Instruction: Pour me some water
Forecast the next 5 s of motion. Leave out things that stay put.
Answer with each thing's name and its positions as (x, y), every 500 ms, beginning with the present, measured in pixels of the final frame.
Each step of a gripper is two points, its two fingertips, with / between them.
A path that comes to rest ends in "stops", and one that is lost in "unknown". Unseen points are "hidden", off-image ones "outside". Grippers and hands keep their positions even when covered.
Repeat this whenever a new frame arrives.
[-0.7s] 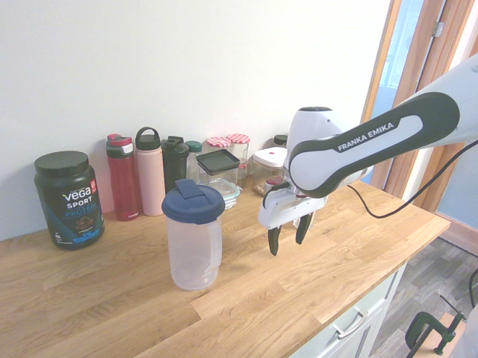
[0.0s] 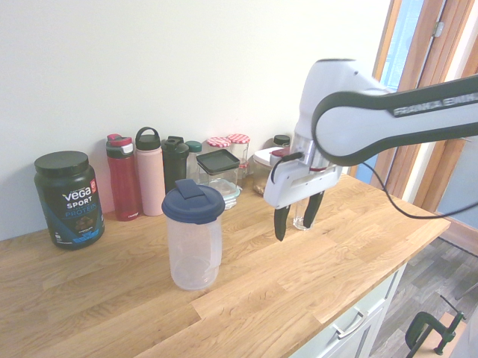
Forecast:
clear pitcher with blue lid: (194, 234) (194, 234) (194, 234) (194, 234) (194, 235) (195, 236) (224, 229) (297, 210) (370, 192) (392, 181) (380, 175)
robot gripper: (281, 241)/(307, 228) (245, 250)/(274, 237) (209, 260)/(242, 245) (200, 259)/(226, 248) (205, 253)/(222, 246) (207, 249)/(222, 241) (239, 237)/(251, 230) (317, 214)/(325, 208) (395, 191)/(399, 187) (416, 176)/(419, 172) (401, 166)/(402, 161)

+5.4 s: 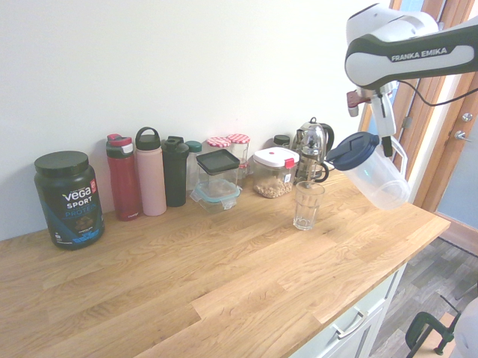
clear pitcher with blue lid: (370, 171) (367, 171) (363, 172) (366, 175) (385, 184) (391, 194) (313, 208) (240, 221) (196, 233) (193, 239) (193, 237)
robot gripper: (388, 157)/(389, 153) (385, 158)/(386, 153) (382, 158)/(384, 154) (389, 163)/(389, 158) (414, 175)/(413, 170) (426, 188)/(424, 184) (339, 212)/(344, 208) (253, 231)/(266, 226) (200, 246)/(218, 238) (198, 259)/(215, 251) (200, 265)/(220, 258)

